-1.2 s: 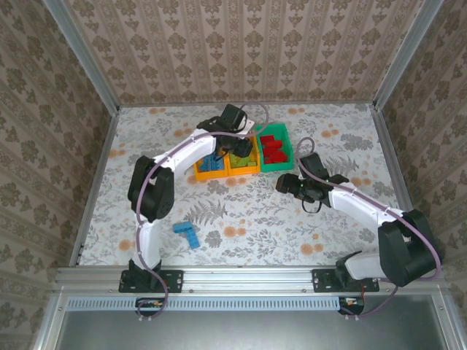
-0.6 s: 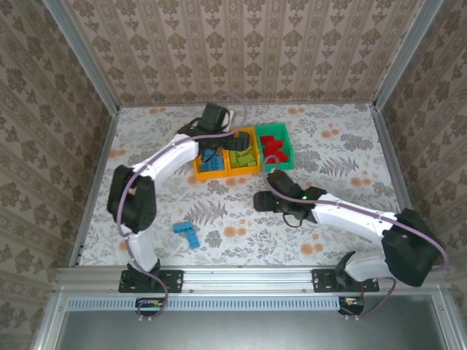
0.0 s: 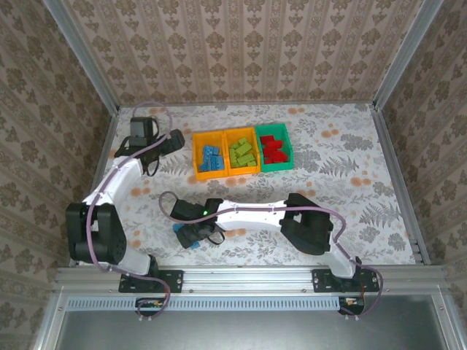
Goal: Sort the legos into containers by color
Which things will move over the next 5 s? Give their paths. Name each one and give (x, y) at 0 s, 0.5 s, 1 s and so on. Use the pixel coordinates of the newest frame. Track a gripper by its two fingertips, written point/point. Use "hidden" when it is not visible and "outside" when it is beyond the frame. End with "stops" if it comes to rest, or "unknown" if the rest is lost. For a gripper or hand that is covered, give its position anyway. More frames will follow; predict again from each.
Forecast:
blue lego brick: (192, 238) (193, 238) (216, 218) (209, 155) (207, 155) (206, 162) stops
blue lego brick: (182, 227) (182, 227) (182, 227) (182, 227) (182, 227) (182, 227) (182, 227) (185, 227) (197, 193) (210, 152) (209, 152)
robot's left gripper: (156, 147)/(178, 138) (142, 157)/(164, 146) (145, 169)/(168, 158) (159, 195)/(183, 187) (171, 218)/(196, 212) (168, 228)/(194, 222) (171, 229)/(195, 223) (176, 227)/(194, 223) (180, 220)/(196, 216) (194, 159)/(210, 156) (198, 147)/(216, 144)
robot's right gripper: (187, 238)/(204, 228) (191, 243)/(202, 235) (215, 220)/(221, 217) (211, 163)/(217, 163) (207, 150)/(218, 153) (205, 149)/(221, 152) (220, 151)/(239, 153) (246, 158)/(265, 161) (255, 159)/(275, 163) (280, 182)/(302, 186) (293, 187)/(317, 194)

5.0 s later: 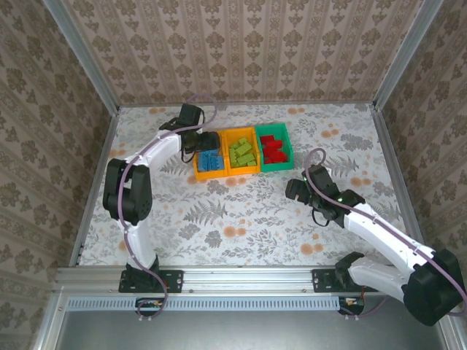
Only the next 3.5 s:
robot's left gripper: (198, 148)/(216, 145) (191, 142)/(214, 140) (163, 151)/(190, 153) (146, 161)/(172, 160) (140, 163)/(166, 162) (142, 169)/(168, 169) (138, 166)/(163, 166) (139, 167)/(164, 166)
robot's right gripper: (293, 187)/(317, 194) (304, 182)/(331, 187) (329, 172)/(356, 178) (320, 161)/(346, 165) stops

